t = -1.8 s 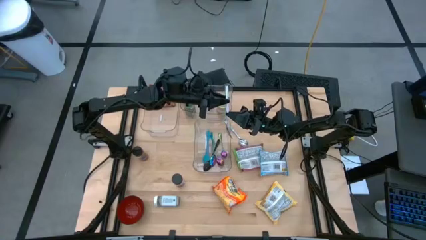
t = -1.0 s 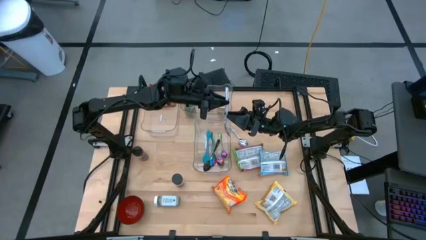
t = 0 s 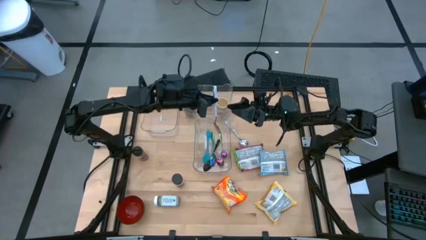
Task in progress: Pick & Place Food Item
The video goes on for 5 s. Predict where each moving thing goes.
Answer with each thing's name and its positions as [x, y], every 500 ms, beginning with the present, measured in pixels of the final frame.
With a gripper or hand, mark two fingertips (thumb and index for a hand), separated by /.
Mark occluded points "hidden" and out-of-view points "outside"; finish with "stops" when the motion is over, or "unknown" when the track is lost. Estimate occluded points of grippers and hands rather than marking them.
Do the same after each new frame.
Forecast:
silver metal spoon: [216, 111] [210, 124] [210, 150] [212, 147] [213, 149] [213, 151] [213, 152] [212, 153] [212, 152] stops
robot's left gripper: [217, 98]/[218, 99] [212, 113]/[213, 113] [213, 134]/[215, 134] [211, 131]/[213, 131] [211, 128]/[212, 128] [215, 136]/[217, 136] [213, 138]/[215, 139] [213, 141]/[215, 141] [213, 139]/[214, 139] stops
robot's right gripper: [232, 110]/[227, 106] [245, 114]/[237, 111] [251, 121]/[242, 118] [250, 125]/[246, 118] [249, 125]/[247, 118] [249, 127]/[247, 120] stops

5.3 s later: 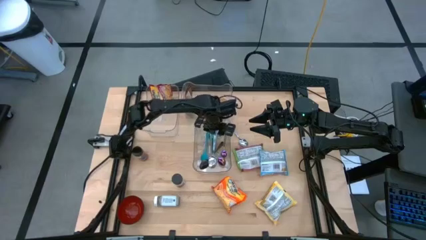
robot's left gripper: [215, 134]/[221, 135] [242, 95]/[247, 98] [238, 89]/[242, 93] [235, 92]/[240, 97] [220, 82]/[223, 89] [197, 93]/[199, 100] [181, 109]/[183, 116] [182, 125]/[183, 130] [183, 123]/[184, 128] [183, 120]/[184, 124] [181, 126]/[181, 131]
robot's right gripper: [250, 128]/[249, 121] [250, 128]/[249, 121] [250, 128]/[249, 121] [250, 128]/[249, 121] [250, 128]/[249, 121] [250, 128]/[249, 121] [250, 128]/[249, 121] [250, 128]/[249, 121] [250, 128]/[249, 121] [249, 119]/[248, 113] [247, 117]/[245, 111]

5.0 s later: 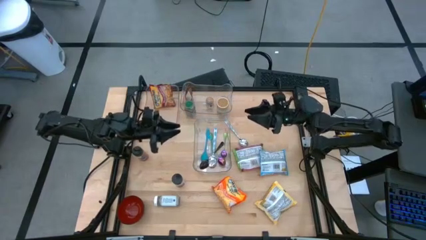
reddish-brown spice jar with black cap: [140, 153] [140, 153] [140, 153] [140, 153] [140, 153] hidden hidden hidden hidden hidden [162, 147]
robot's left gripper: [181, 126]/[181, 131] [150, 137]/[152, 142] [137, 138]/[140, 144] [131, 143]/[136, 150] [131, 144]/[139, 156] [133, 143]/[140, 155] [133, 146]/[139, 159] [132, 148]/[137, 158] [133, 149]/[136, 157] [136, 151]/[139, 159] [147, 143]/[149, 151]
robot's right gripper: [247, 117]/[245, 111] [228, 137]/[227, 127] [216, 141]/[216, 131] stops

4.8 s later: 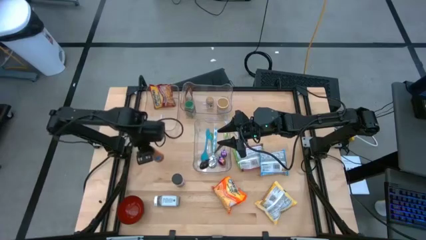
reddish-brown spice jar with black cap: [154, 154] [173, 137] [181, 123] [188, 108] [196, 94] [194, 94] [193, 94] [194, 95] [195, 96] stops
human hand: outside outside outside outside outside outside [189, 223]/[172, 219] [190, 223]/[174, 218] [193, 222]/[175, 217] [198, 223]/[176, 219] [201, 227]/[174, 223]
robot's left gripper: [144, 147]/[146, 156] [163, 131]/[165, 140] [188, 99]/[190, 107] [189, 86]/[192, 94] [189, 87]/[192, 94] [188, 85]/[190, 92] [191, 87]/[192, 94] [192, 91]/[193, 98] [191, 89]/[193, 98] [195, 84]/[196, 94] [194, 74]/[197, 84]
robot's right gripper: [218, 142]/[218, 132] [218, 142]/[218, 132] [224, 147]/[225, 137] [228, 140]/[230, 130] [232, 131]/[234, 122] [231, 120]/[235, 112] [231, 119]/[235, 111] [232, 120]/[235, 112] [233, 123]/[236, 115] [231, 127]/[234, 120] [230, 130]/[232, 124]

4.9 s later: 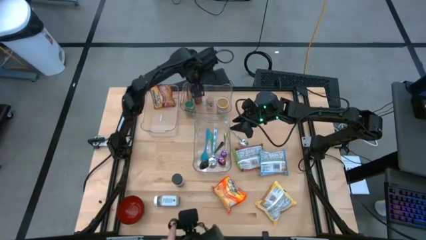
robot's left gripper: [194, 77]/[196, 88] [186, 51]/[193, 60] [148, 57]/[156, 66] [186, 92]/[191, 99] [201, 120]/[200, 130] [205, 129]/[203, 139] [204, 134]/[201, 144] [205, 128]/[203, 138] [204, 119]/[205, 129] [204, 116]/[205, 125] [204, 116]/[205, 125]
robot's right gripper: [230, 128]/[232, 122] [230, 130]/[232, 125] [234, 115]/[234, 108] [234, 114]/[235, 108] [220, 123]/[219, 117] [220, 139]/[223, 129] [237, 140]/[243, 133] [238, 139]/[242, 132] [237, 140]/[241, 135] [240, 138]/[245, 133] [236, 137]/[241, 133]

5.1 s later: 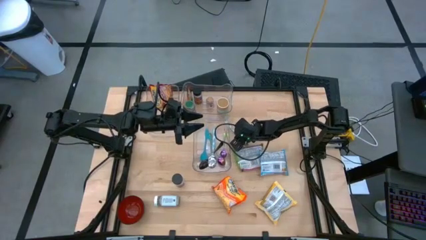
silver metal spoon: [237, 135] [238, 134] [238, 133] [242, 116] [234, 104] [220, 113] [215, 117] [215, 116] [214, 113] [212, 108] [221, 112]
robot's left gripper: [204, 116]/[205, 125] [204, 116]/[205, 125] [204, 116]/[205, 125] [203, 112]/[205, 120] [212, 111]/[212, 117] [216, 108]/[216, 115] [216, 108]/[216, 113] [216, 111]/[215, 111] [217, 112]/[217, 112] [214, 103]/[214, 103] [224, 106]/[224, 106]
robot's right gripper: [236, 138]/[241, 133] [241, 137]/[243, 135] [248, 135]/[248, 135] [245, 119]/[245, 119] [233, 108]/[233, 108] [218, 119]/[218, 119] [214, 121]/[214, 121] [214, 121]/[214, 120] [215, 121]/[214, 119] [227, 109]/[224, 105] [250, 114]/[249, 107]

